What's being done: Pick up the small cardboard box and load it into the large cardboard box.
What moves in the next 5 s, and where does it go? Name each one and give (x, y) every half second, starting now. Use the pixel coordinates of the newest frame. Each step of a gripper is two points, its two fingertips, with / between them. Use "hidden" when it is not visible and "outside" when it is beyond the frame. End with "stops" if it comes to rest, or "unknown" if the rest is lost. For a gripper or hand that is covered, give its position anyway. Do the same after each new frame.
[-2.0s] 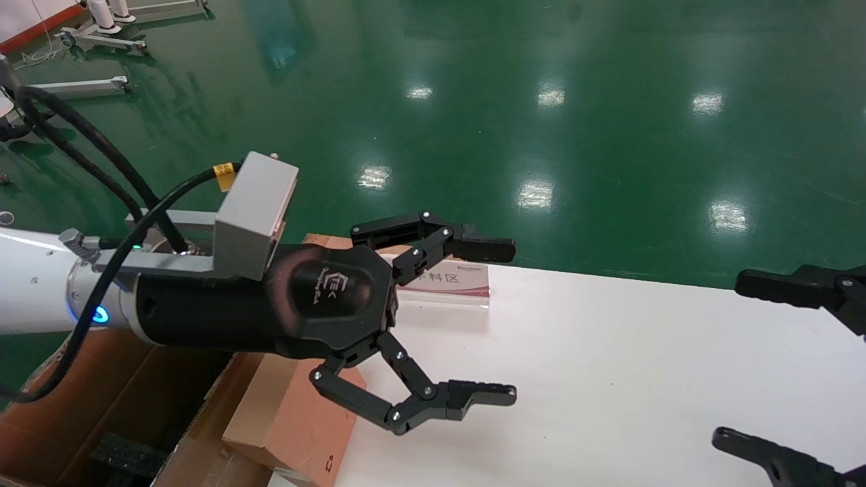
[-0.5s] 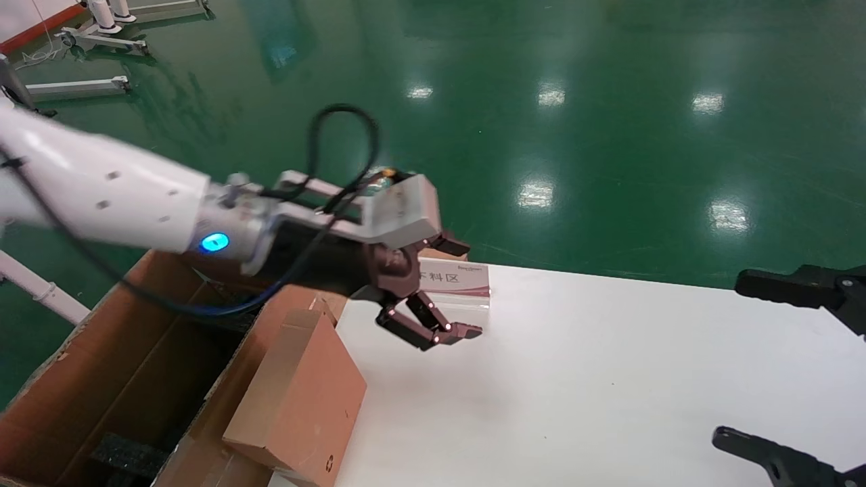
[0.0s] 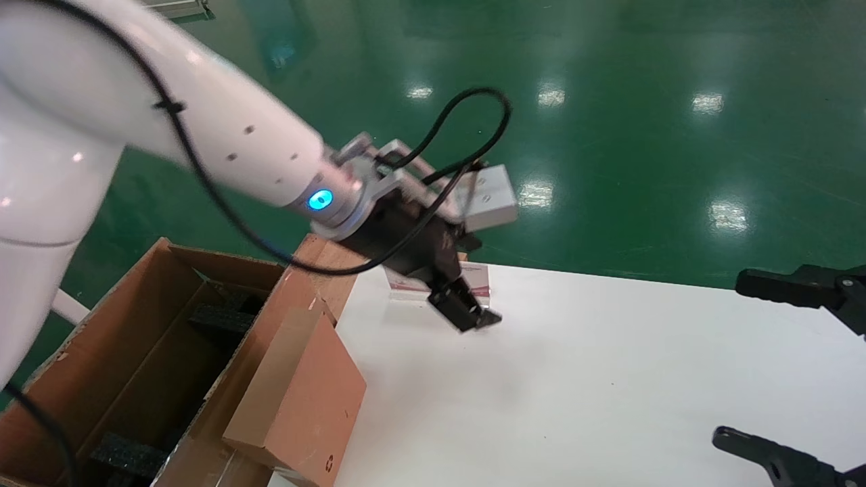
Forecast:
robot's left gripper: (448, 304)/(440, 243) (395, 278)/(384, 218) (373, 282)/(361, 225) (356, 301)/(339, 249) (337, 336)/(317, 287) (320, 365)/(298, 317) (309, 388)/(289, 341) (307, 405)/(288, 357) (307, 403)/(289, 357) (306, 399)/(292, 363) (308, 381)/(301, 363)
robot's right gripper: (828, 460)/(840, 311) (828, 459)/(840, 310) (828, 459)/(840, 310) (828, 459)/(840, 310) (828, 459)/(840, 310) (828, 459)/(840, 310) (828, 459)/(840, 310) (828, 459)/(840, 310) (827, 457)/(839, 311) (813, 437)/(825, 319) (796, 398)/(803, 341)

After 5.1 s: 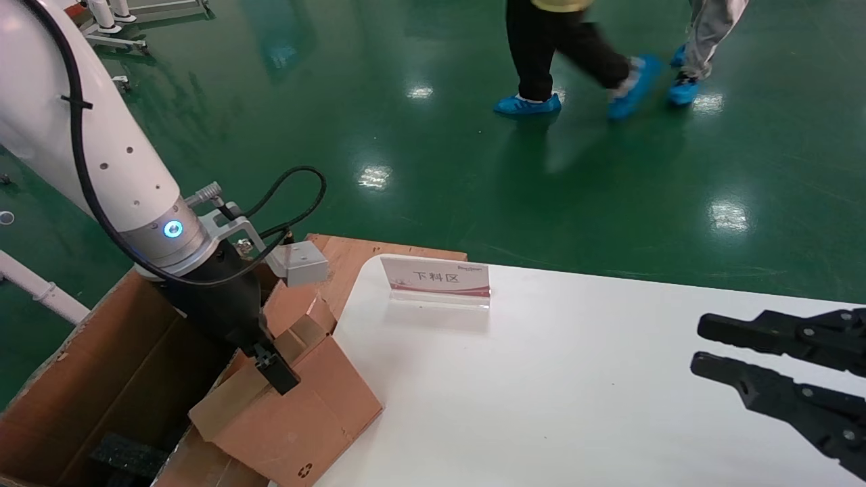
small cardboard box: (287, 407) (237, 279) (188, 152) (92, 262) (87, 311) (86, 338) (88, 346) (83, 351) (79, 356) (87, 364) (94, 355)
robot's left gripper: (312, 368)/(305, 353) (303, 238)/(296, 225) (196, 154)/(187, 142) (111, 237)/(103, 227) (102, 287)/(94, 279) (114, 315)/(106, 308) (106, 319)/(99, 312) (102, 320)/(94, 314) (106, 332)/(98, 325) (115, 341)/(107, 335) (125, 323)/(117, 317)
robot's right gripper: (794, 392)/(800, 346) (793, 373)/(794, 362) (793, 371)/(793, 364) (793, 373)/(794, 362) (794, 392)/(800, 345) (809, 430)/(820, 322) (826, 455)/(838, 312) stops

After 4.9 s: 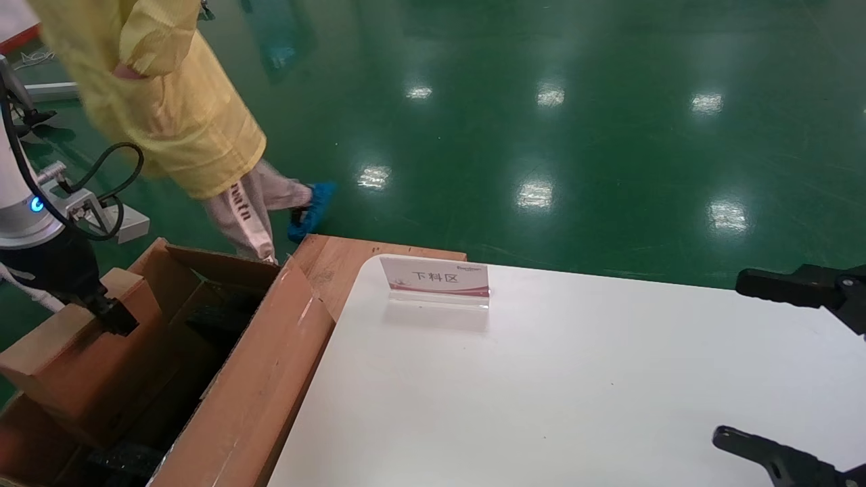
small cardboard box: (91, 360) (107, 335) (102, 358) (132, 373) (170, 386) (185, 396) stops
robot's left gripper: (123, 327)/(115, 321) (129, 315)/(121, 309) (123, 334)/(115, 329) (120, 338)/(109, 330) (127, 341)/(104, 324) (168, 296)/(133, 271) (216, 268)/(187, 239) (321, 302)/(303, 268) (427, 341)/(418, 293) (496, 369)/(495, 295) (518, 399)/(523, 282)

